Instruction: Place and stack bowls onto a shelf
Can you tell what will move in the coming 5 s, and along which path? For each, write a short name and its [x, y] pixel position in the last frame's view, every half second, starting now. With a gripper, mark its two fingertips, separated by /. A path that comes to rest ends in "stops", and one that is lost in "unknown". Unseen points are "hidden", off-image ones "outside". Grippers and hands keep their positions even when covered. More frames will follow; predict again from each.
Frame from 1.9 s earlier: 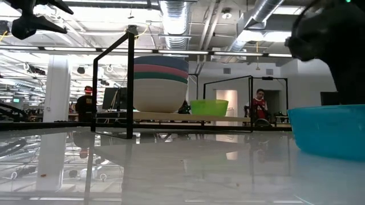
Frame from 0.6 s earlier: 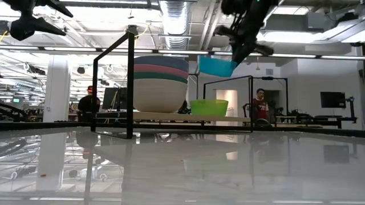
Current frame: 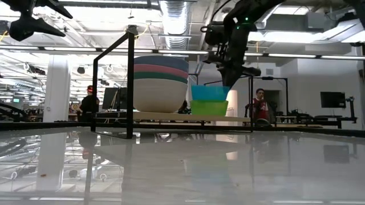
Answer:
translucent blue bowl: [210, 94] [211, 101] [210, 101] [210, 102] [210, 102] [210, 104] stops
robot's right gripper: [224, 93]/[224, 93] [223, 94]/[226, 95] [219, 81]/[226, 84] [222, 92]/[222, 92] [215, 83]/[215, 83] [211, 90]/[211, 90] [250, 52]/[253, 52] outside outside outside outside

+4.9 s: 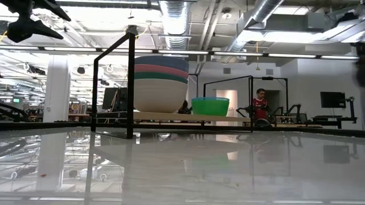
translucent pink bowl: hidden [274, 81] [219, 60] [214, 87] [214, 96] [214, 103] stops
robot's right gripper: outside [263, 76]/[264, 76] [222, 58]/[222, 59] [222, 90]/[222, 90] [221, 91]/[220, 91] [220, 91]/[219, 91] [217, 67]/[217, 70] outside/[282, 7] outside outside outside

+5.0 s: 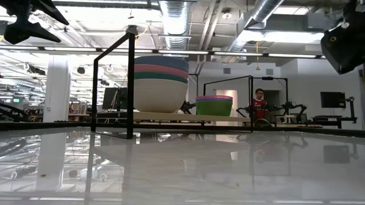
translucent orange bowl: hidden [268, 64] [222, 71] [208, 78] [213, 87] [213, 100] stops
robot's left gripper: [61, 41]/[68, 26] [61, 41]/[68, 26] [62, 41]/[69, 27] [61, 41]/[69, 27] [61, 41]/[68, 27] [61, 41]/[68, 27] [66, 35]/[72, 19] [64, 38]/[70, 22] outside outside [84, 12]/outside
robot's right gripper: outside [293, 79]/[294, 79] [236, 75]/[236, 75] [222, 87]/[223, 87] [229, 91]/[229, 91] [226, 93]/[231, 95] [219, 65]/[227, 68] outside/[250, 7] outside outside/[280, 4] [303, 6]/[295, 17]

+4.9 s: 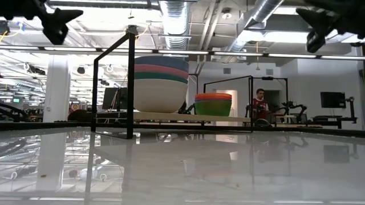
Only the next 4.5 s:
robot's left gripper: [81, 13]/outside [79, 25]/outside [84, 48]/[68, 30] stops
robot's right gripper: [302, 0]/[294, 11] [300, 42]/[292, 50] [300, 47]/[292, 54] stops

